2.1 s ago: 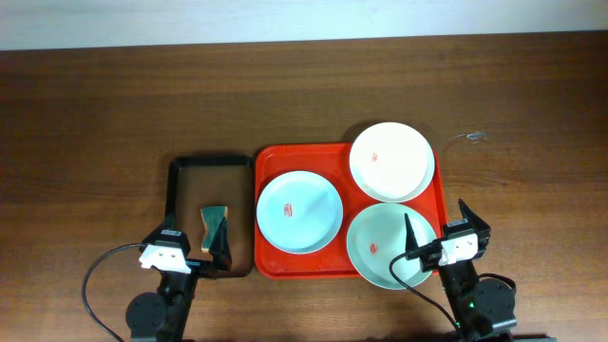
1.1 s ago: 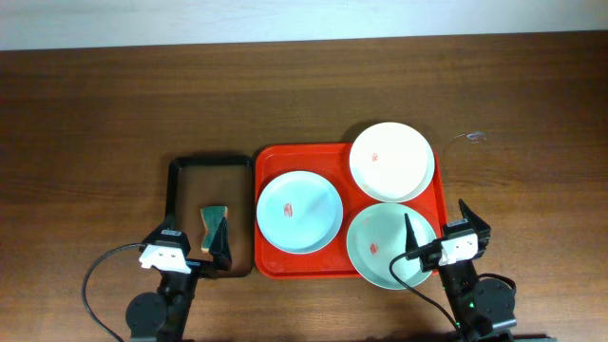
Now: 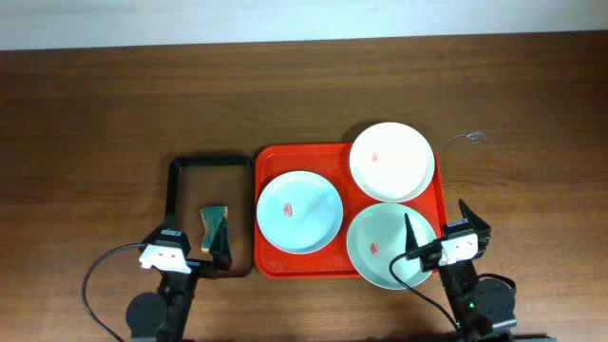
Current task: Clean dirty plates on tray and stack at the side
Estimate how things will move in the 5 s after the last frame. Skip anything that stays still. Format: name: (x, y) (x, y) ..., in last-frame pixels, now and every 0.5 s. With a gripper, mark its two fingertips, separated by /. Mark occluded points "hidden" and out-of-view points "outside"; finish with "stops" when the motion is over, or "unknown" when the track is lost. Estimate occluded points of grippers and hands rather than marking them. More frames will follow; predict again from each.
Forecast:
robot's left gripper: (174, 213)/(222, 219) (174, 213)/(222, 219) (170, 213)/(219, 217) (157, 203)/(212, 206) (190, 219)/(190, 219) (196, 222)/(196, 222) (199, 218)/(199, 218) (194, 218)/(200, 217) (197, 227)/(211, 224) stops
robot's right gripper: (408, 215)/(458, 202) (408, 215)/(458, 202) (407, 215)/(457, 201) (437, 209)/(497, 190) (393, 183)/(394, 183) (364, 191)/(381, 191) (358, 181)/(360, 181) (351, 193)/(370, 192) (350, 192)/(365, 190) (343, 197)/(354, 195) (339, 201)/(347, 199)

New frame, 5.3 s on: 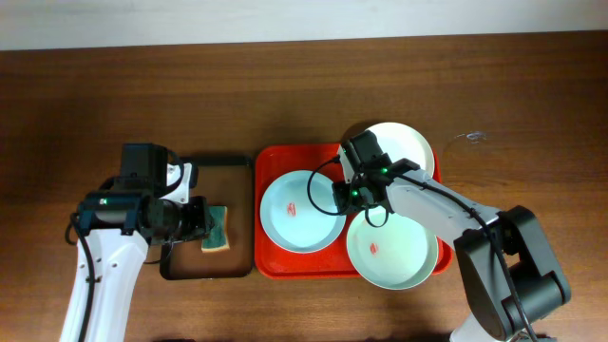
green and yellow sponge: (215, 229) (215, 229) (215, 229) (217, 217) (221, 197) (262, 196) (295, 200) (292, 196) (284, 184) (290, 199) (288, 207)
robot's left gripper: (196, 226)/(212, 223) (210, 224)/(218, 223) (207, 231)/(219, 230) (211, 232)/(220, 231) (217, 191)/(217, 191) (291, 196)/(291, 196) (298, 202)/(298, 202) (295, 197)/(295, 197) (288, 187)/(288, 187) (293, 201)/(293, 201) (283, 200)/(283, 200)

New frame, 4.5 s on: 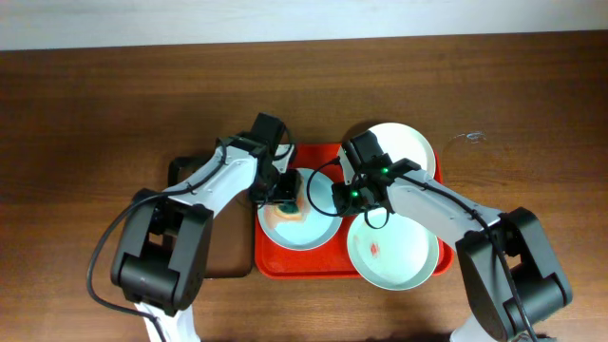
light blue plate: (300, 209) (301, 210) (301, 210) (301, 210) (301, 211) (301, 212) (301, 213) (301, 213) (301, 214) (301, 214) (289, 194)
green and yellow sponge: (290, 199) (288, 207) (298, 216) (283, 205) (276, 198) (292, 212) (272, 219) (242, 224) (218, 228) stops
robot's left gripper: (293, 201)/(293, 201) (283, 200)/(283, 200) (304, 211)/(304, 211) (280, 205)/(280, 205) (283, 195)/(283, 195) (295, 211)/(295, 211) (287, 207)/(287, 207) (246, 203)/(246, 203) (211, 233)/(228, 232) (154, 184)/(204, 168) (109, 203)/(157, 173)

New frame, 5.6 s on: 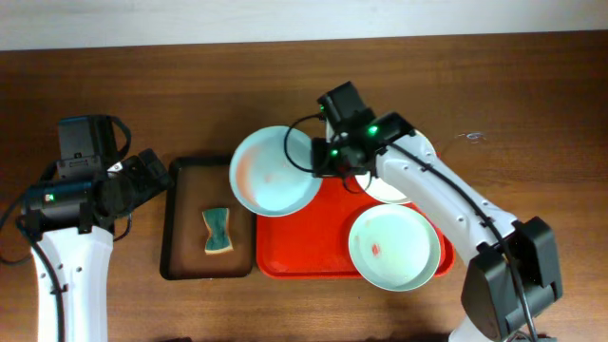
light blue plate: (275, 171) (228, 138) (208, 121) (234, 116) (360, 129) (446, 164) (489, 188) (496, 194) stops
robot's right gripper: (318, 165)/(318, 165) (259, 136)/(259, 136) (242, 106)/(242, 106) (252, 131)/(252, 131) (473, 136)/(474, 136) (505, 190)/(505, 190) (536, 209)/(536, 209) (445, 164)/(463, 172) (276, 239)/(276, 239) (271, 267)/(271, 267) (297, 244)/(307, 241)

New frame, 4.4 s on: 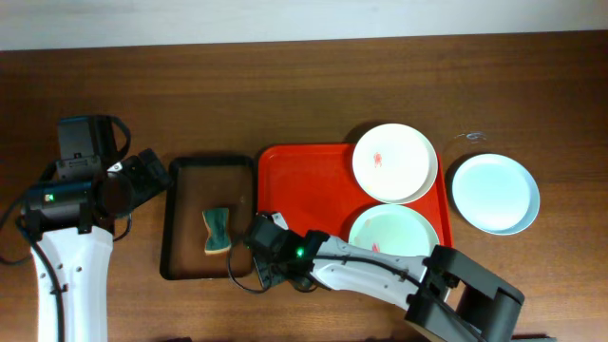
light green plate: (394, 247) (391, 249) (390, 250) (355, 235) (321, 223) (313, 220) stops
robot's left gripper: (109, 203)/(157, 173) (109, 203)/(157, 173) (109, 203)/(157, 173) (109, 203)/(157, 173) (109, 203)/(157, 173) (109, 203)/(157, 173) (109, 203)/(157, 173) (119, 208)/(166, 178) (176, 223)/(202, 212) (207, 227)/(218, 224) (219, 233)/(222, 232)
robot's right gripper: (268, 265)/(268, 265) (270, 271)/(275, 269) (420, 246)/(450, 256) (409, 261)/(409, 261) (343, 223)/(364, 229) (349, 216)/(350, 216) (358, 220)/(363, 221) stops

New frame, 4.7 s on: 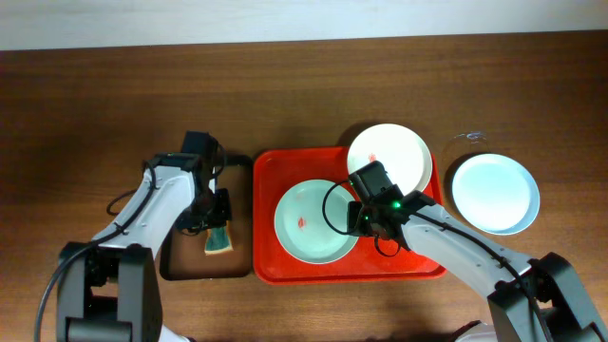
light green plate: (317, 221) (315, 222) (312, 222) (312, 222) (310, 223) (309, 223) (307, 221) (306, 219) (306, 218) (306, 218) (303, 223)
green and yellow sponge: (218, 231) (215, 224) (212, 216) (220, 223) (220, 213) (235, 205) (266, 207) (284, 208) (284, 208) (283, 207) (281, 211)
robot's left gripper: (208, 227)/(219, 225) (221, 232)/(221, 232) (213, 210)/(213, 210) (229, 227)/(229, 227) (226, 207)/(226, 207) (237, 196)/(237, 196) (288, 204)/(288, 204) (288, 206)/(288, 206) (290, 201)/(290, 201) (286, 205)/(286, 205) (294, 188)/(294, 188)
robot's right gripper: (355, 220)/(366, 221) (358, 222)/(360, 222) (351, 222)/(356, 222) (348, 222)/(360, 222) (353, 224)/(355, 224) (351, 224)/(353, 224) (351, 222)/(352, 222) (351, 219)/(353, 219) (349, 221)/(349, 221) (348, 221)/(348, 221) (344, 223)/(344, 223)

